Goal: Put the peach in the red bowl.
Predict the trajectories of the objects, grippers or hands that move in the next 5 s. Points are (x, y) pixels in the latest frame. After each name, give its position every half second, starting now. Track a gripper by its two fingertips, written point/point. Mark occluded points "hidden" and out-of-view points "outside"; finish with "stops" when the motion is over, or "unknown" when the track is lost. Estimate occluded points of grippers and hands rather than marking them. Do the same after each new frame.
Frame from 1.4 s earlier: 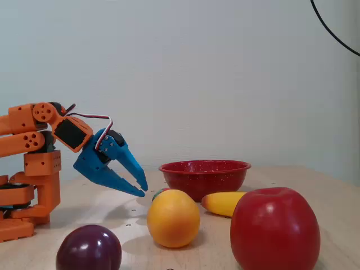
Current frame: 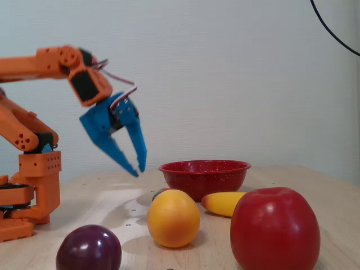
yellow-orange peach: (173, 218) (173, 218) (173, 218) (173, 218) (173, 218) (173, 218) (174, 218) (177, 218) (179, 218) (182, 218) (183, 218)
blue gripper: (137, 175)/(142, 171) (132, 152)/(175, 140) (125, 172)/(210, 144) (124, 194)/(223, 171) (135, 218)/(235, 194) (140, 232)/(238, 205) (143, 240)/(235, 214) (147, 240)/(228, 224) (150, 240)/(220, 234) (152, 236)/(217, 230) (153, 234)/(216, 227)

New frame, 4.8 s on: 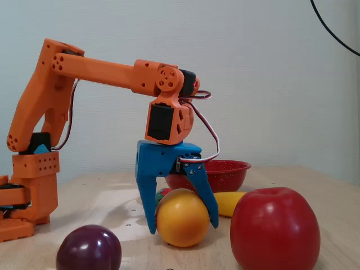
yellow-orange peach: (183, 218) (183, 218) (185, 183) (201, 121) (205, 91) (193, 129) (201, 165) (218, 174) stops
blue gripper: (153, 233)/(216, 227) (153, 234)/(215, 227) (156, 199)/(219, 191) (182, 141)/(232, 118) (195, 113)/(227, 82) (185, 146)/(211, 122) (185, 170)/(213, 149) (193, 153)/(216, 130) (192, 122)/(195, 117) (166, 141)/(169, 135) (148, 179)/(151, 173)

